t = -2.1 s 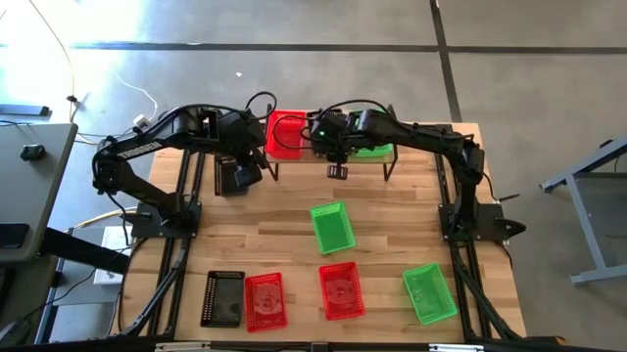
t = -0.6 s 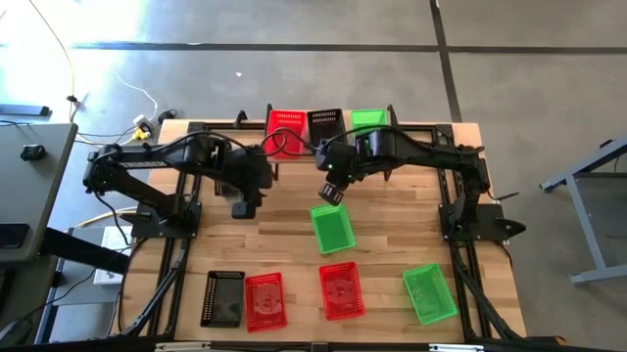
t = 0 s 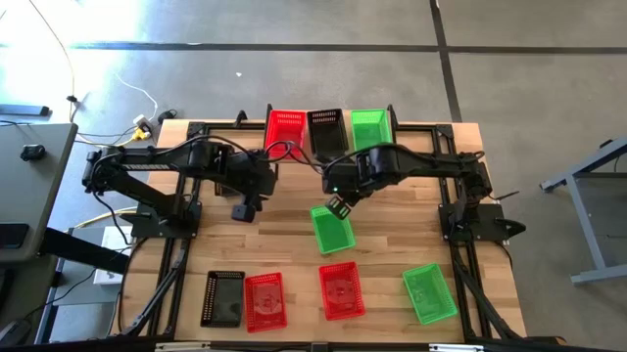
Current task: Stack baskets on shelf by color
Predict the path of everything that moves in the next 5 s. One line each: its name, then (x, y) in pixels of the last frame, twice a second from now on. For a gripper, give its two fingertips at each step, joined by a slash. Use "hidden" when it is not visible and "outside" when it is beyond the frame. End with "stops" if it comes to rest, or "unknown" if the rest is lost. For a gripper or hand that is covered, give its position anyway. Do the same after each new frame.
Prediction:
green plastic basket: (332, 228) (332, 228) (332, 228) (332, 228) (332, 227) (335, 224) (337, 221) (330, 225) (332, 206) (344, 156) (367, 119)
robot's left gripper: (270, 189)/(268, 199) (255, 187)/(253, 197) (252, 177)/(251, 188) (252, 177)/(251, 188) (252, 177)/(251, 188) (252, 177)/(251, 188) (252, 177)/(251, 188) (252, 177)/(251, 188) (252, 177)/(252, 187) (251, 173)/(253, 183) (250, 172)/(254, 180)
robot's right gripper: (345, 193)/(350, 188) (349, 215)/(353, 211) (341, 244)/(342, 239) (338, 253)/(339, 247) (343, 253)/(344, 247) (341, 245)/(342, 240) (340, 246)/(340, 245) (333, 243)/(333, 243) (337, 226)/(337, 226) (353, 183)/(353, 183) (376, 147)/(376, 147)

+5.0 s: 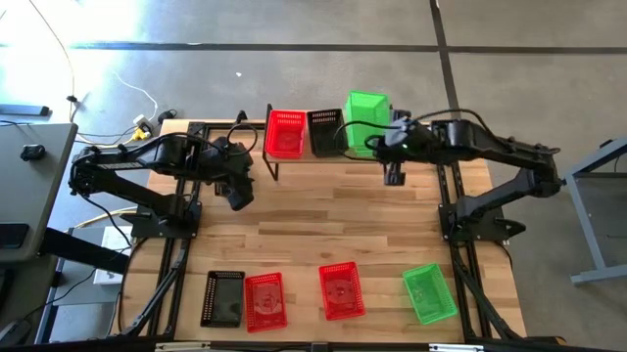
green plastic basket: (367, 119) (369, 124) (370, 127) stops
robot's left gripper: (250, 172)/(254, 180) (249, 171)/(254, 179) (249, 171)/(254, 179) (249, 173)/(254, 181) (249, 173)/(254, 181) (243, 178)/(246, 187) (234, 192)/(236, 200) (233, 189)/(236, 198) (231, 188)/(234, 196) (229, 189)/(231, 197) (229, 195)/(229, 196)
robot's right gripper: (376, 147)/(376, 147) (379, 143)/(379, 143) (380, 145)/(380, 145) (379, 146)/(379, 146) (379, 148)/(379, 143) (376, 138)/(378, 133) (375, 133)/(377, 127) stops

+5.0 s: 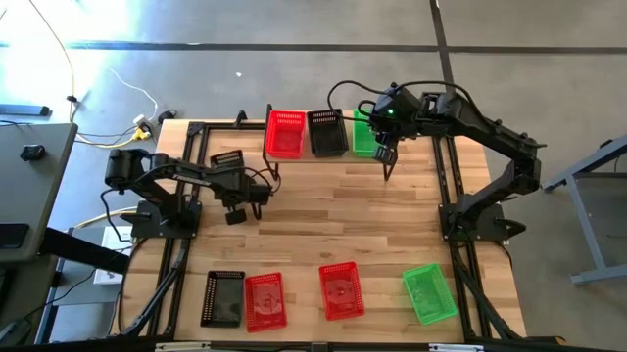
black plastic basket: (229, 173) (228, 169) (223, 157) (222, 131) (245, 110) (268, 98) (290, 125) (294, 155) (292, 170) (294, 172) (297, 173)
robot's left gripper: (229, 195)/(229, 196) (228, 194)/(228, 194) (227, 183)/(227, 183) (227, 160)/(227, 160) (240, 134)/(240, 134) (269, 128)/(269, 128) (284, 156)/(284, 156) (281, 183)/(281, 183) (279, 196)/(279, 196) (281, 199)/(281, 200) (285, 196)/(285, 196)
robot's right gripper: (374, 134)/(376, 128) (373, 134)/(376, 128) (374, 132)/(376, 127) (373, 131)/(377, 127) (372, 133)/(376, 129) (367, 142)/(372, 139) (361, 153)/(366, 150) (340, 153)/(344, 151) (322, 167)/(327, 164) (318, 170)/(322, 168) (316, 173)/(321, 172)

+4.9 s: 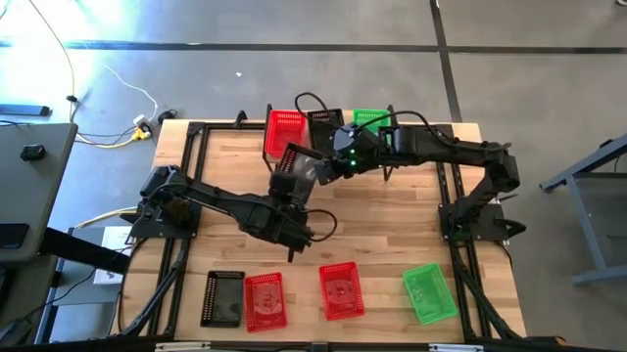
black plastic basket: (297, 173) (298, 174) (299, 174) (299, 174) (304, 171) (314, 143) (325, 114) (334, 91) (334, 101) (329, 121) (330, 125)
robot's left gripper: (284, 197)/(284, 197) (285, 195)/(285, 195) (285, 193)/(285, 193) (286, 193)/(285, 196) (287, 193)/(284, 205) (289, 182)/(287, 198) (274, 143)/(275, 159) (256, 112)/(260, 127) (250, 109)/(257, 123) stops
robot's right gripper: (318, 171)/(323, 169) (313, 177)/(318, 175) (316, 180)/(317, 179) (317, 177)/(317, 177) (320, 172)/(320, 172) (330, 166)/(330, 166) (339, 132)/(339, 132) (356, 85)/(356, 85) (346, 104)/(346, 104) (344, 116)/(344, 116) (345, 122)/(345, 122)

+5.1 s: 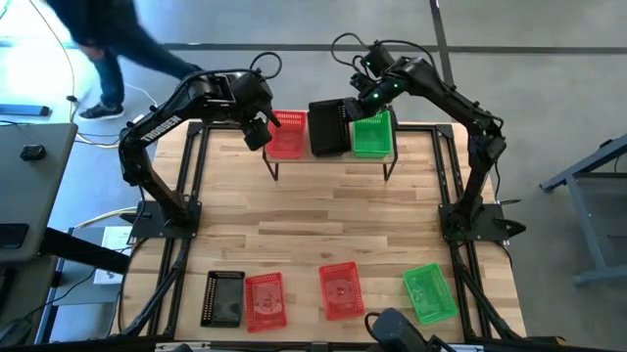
robot's left gripper: (250, 110)/(258, 123) (250, 110)/(258, 123) (250, 110)/(258, 123) (254, 116)/(261, 129) (252, 139)/(257, 153) (248, 181)/(250, 195) (240, 216)/(246, 228) (235, 255)/(244, 262) (245, 288)/(253, 297) (261, 313)/(263, 326) (262, 319)/(263, 333)
robot's right gripper: (345, 122)/(345, 122) (347, 124)/(347, 124) (346, 123)/(349, 123) (345, 120)/(348, 118) (348, 159)/(351, 155) (340, 178)/(344, 173) (339, 187)/(342, 183) stops

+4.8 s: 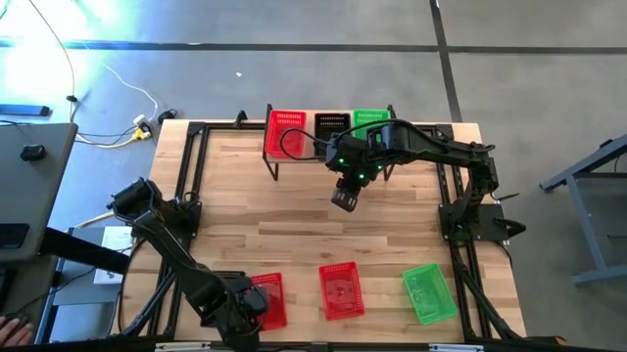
red plastic basket: (265, 301) (265, 301) (267, 297) (271, 289) (275, 282) (276, 221) (276, 161) (276, 117) (283, 116) (287, 123) (288, 126)
robot's left gripper: (261, 316)/(262, 329) (263, 321)/(264, 335) (265, 318)/(266, 330) (272, 316)/(272, 316) (273, 304)/(273, 304) (276, 257)/(276, 257) (272, 187)/(272, 187) (273, 136)/(273, 136) (279, 139)/(279, 139) (281, 147)/(281, 147) (283, 146)/(283, 147)
robot's right gripper: (340, 191)/(342, 186) (339, 191)/(342, 186) (339, 191)/(342, 186) (339, 191)/(342, 186) (341, 188)/(343, 182) (341, 174)/(343, 168) (341, 167)/(343, 161) (341, 161)/(344, 156) stops

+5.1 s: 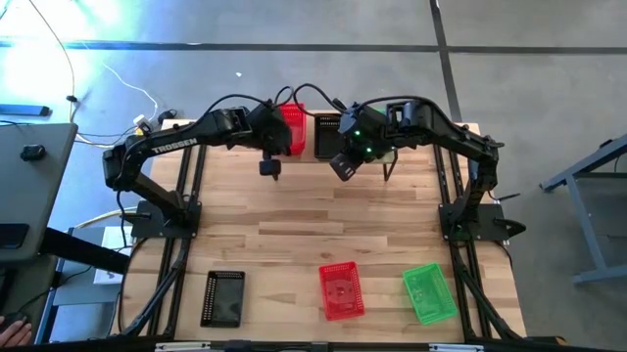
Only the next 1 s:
robot's right gripper: (341, 159)/(345, 155) (345, 178)/(350, 173) (347, 206)/(350, 200)

